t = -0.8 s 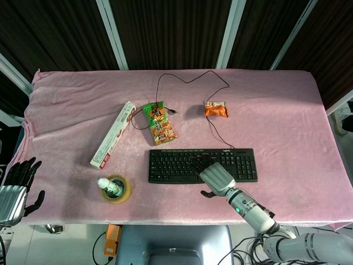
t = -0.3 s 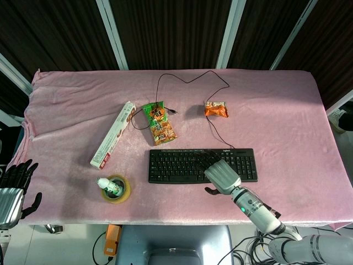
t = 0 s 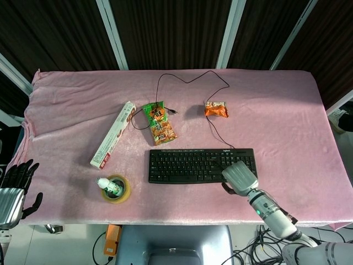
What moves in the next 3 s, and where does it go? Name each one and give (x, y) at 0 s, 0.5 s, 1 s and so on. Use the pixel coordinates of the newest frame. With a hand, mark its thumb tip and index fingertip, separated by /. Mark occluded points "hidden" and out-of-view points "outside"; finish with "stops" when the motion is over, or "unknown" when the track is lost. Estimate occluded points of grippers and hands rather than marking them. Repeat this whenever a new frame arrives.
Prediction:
right robot hand: (223, 184)/(213, 162) (233, 185)/(222, 168) (232, 188)/(220, 171) (231, 190)/(219, 173) (231, 191)/(219, 173) (239, 184)/(230, 165) (285, 187)/(293, 158)

